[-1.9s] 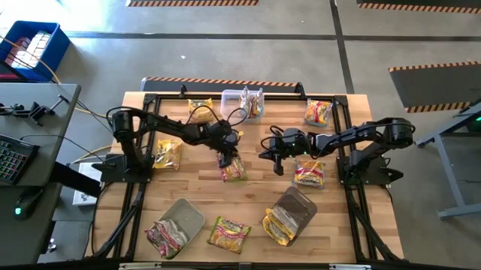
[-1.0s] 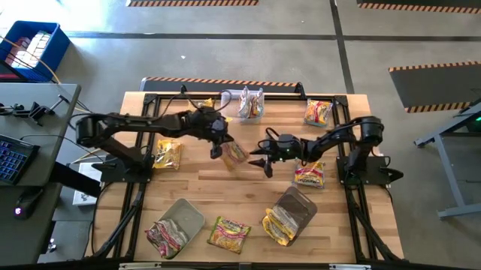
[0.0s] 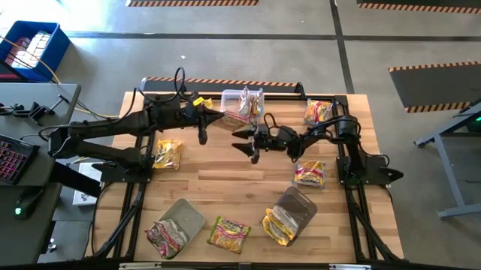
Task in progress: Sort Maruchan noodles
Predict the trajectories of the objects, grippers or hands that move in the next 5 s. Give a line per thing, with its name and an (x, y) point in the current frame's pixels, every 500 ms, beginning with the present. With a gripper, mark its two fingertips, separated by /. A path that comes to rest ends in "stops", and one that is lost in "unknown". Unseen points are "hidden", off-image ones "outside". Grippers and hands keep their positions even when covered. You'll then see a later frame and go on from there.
pink noodle packet: (230, 121) (227, 123) (225, 125) (224, 125) (224, 119) (226, 115) (229, 115) (228, 117) (223, 123) (216, 138) (216, 145)
robot's left gripper: (224, 114)/(224, 114) (220, 112)/(220, 112) (221, 110)/(221, 110) (220, 108)/(220, 108) (220, 107)/(220, 107) (220, 108)/(220, 108) (221, 107)/(221, 107) (221, 107)/(221, 107) (211, 107)/(213, 112) (203, 125)/(205, 136) (212, 138)/(213, 152)
robot's right gripper: (233, 144)/(233, 135) (234, 138)/(236, 129) (230, 138)/(230, 128) (232, 143)/(231, 133) (229, 133)/(230, 123) (229, 131)/(230, 121) (229, 126)/(231, 116) (227, 127)/(229, 118) (226, 131)/(226, 126) (225, 144)/(225, 139) (221, 150)/(221, 144)

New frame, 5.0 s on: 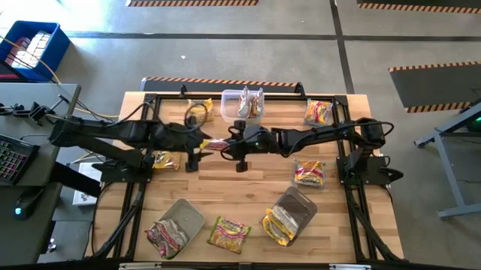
pink noodle packet: (216, 145) (217, 146) (203, 161) (190, 176) (176, 207) (172, 224) stops
robot's left gripper: (212, 138)/(213, 152) (219, 140)/(219, 153) (218, 145)/(217, 151) (204, 164)/(202, 169) (182, 207)/(178, 211) (181, 228)/(177, 232) (178, 230)/(174, 234) (180, 229)/(173, 235) (179, 230)/(175, 234) (179, 231)/(170, 238) (173, 234)/(169, 241)
robot's right gripper: (221, 150)/(221, 144) (222, 151)/(222, 145) (221, 153)/(221, 146) (231, 146)/(231, 136) (241, 149)/(241, 148) (240, 154)/(240, 153) stops

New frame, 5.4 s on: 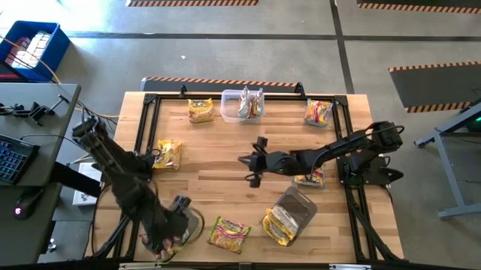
yellow noodle packet: (168, 154) (168, 154) (168, 154) (170, 156) (173, 158) (173, 158) (182, 157) (206, 154) (210, 153) (217, 155) (219, 156)
robot's left gripper: (185, 232)/(184, 232) (203, 189)/(203, 189) (190, 142)/(193, 144) (179, 141)/(183, 146) (183, 156)/(185, 158) (200, 165)/(200, 165) (169, 158)/(169, 158) (207, 152)/(207, 152) (192, 144)/(192, 144) (222, 142)/(222, 142) (212, 160)/(212, 161)
robot's right gripper: (238, 158)/(238, 158) (255, 156)/(255, 156) stops

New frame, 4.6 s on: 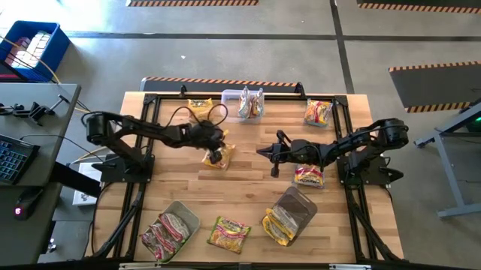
yellow noodle packet: (219, 155) (219, 156) (220, 156) (225, 153) (235, 155) (237, 153) (235, 151) (235, 149) (239, 149) (256, 153) (267, 174)
robot's left gripper: (225, 145)/(225, 145) (204, 162)/(205, 164) (202, 158)/(205, 166) (211, 155)/(211, 156) (226, 143)/(226, 143) (233, 142)/(233, 142) (233, 140)/(233, 140) (233, 138)/(233, 138) (230, 136)/(231, 138) (215, 133)/(216, 136) (213, 133)/(214, 135)
robot's right gripper: (256, 152)/(257, 152) (257, 154)/(257, 154) (257, 154)/(257, 154) (256, 154)/(256, 154) (255, 153)/(256, 146) (245, 149)/(246, 139) (234, 154)/(234, 144) (233, 156)/(233, 147) (233, 152)/(233, 149) (254, 159)/(255, 156) (286, 204)/(289, 201)

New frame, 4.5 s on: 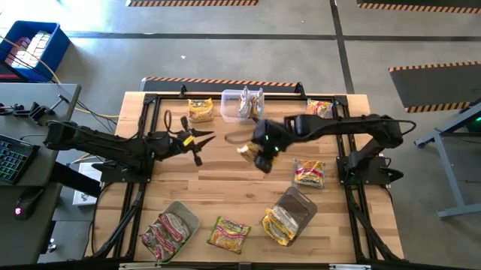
yellow noodle packet: (256, 153) (267, 174) (279, 195) (291, 216) (290, 217) (289, 219) (286, 222) stops
robot's right gripper: (254, 159)/(255, 156) (286, 204)/(289, 201) (288, 212)/(292, 209) (288, 215)/(291, 212) (287, 216)/(290, 212) (285, 215)/(289, 212) (287, 224)/(292, 217) (288, 222)/(290, 219) (283, 230)/(288, 224) (277, 223)/(282, 215) (296, 189)/(297, 188)

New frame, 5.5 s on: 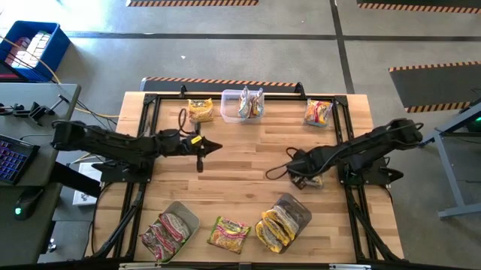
blue-edged noodle packet: (307, 173) (280, 169) (263, 167) (263, 165) (265, 160) (262, 147) (256, 133) (243, 133) (233, 143) stops
robot's left gripper: (223, 146)/(223, 146) (237, 149)/(237, 151) (245, 154)/(245, 160) (253, 159)/(251, 166) (251, 161)/(251, 162) (252, 146)/(252, 146) (250, 127)/(250, 127) (249, 115)/(249, 115) (232, 131)/(232, 131) (215, 125)/(215, 125) (220, 133)/(220, 133)
robot's right gripper: (307, 171)/(308, 171) (267, 167)/(267, 167) (267, 168)/(267, 168) (267, 168)/(267, 168) (273, 160)/(273, 160) (282, 156)/(282, 156) (283, 146)/(284, 149) (274, 137)/(274, 136) (259, 153)/(261, 147) (258, 157)/(259, 153) (257, 155)/(258, 153)

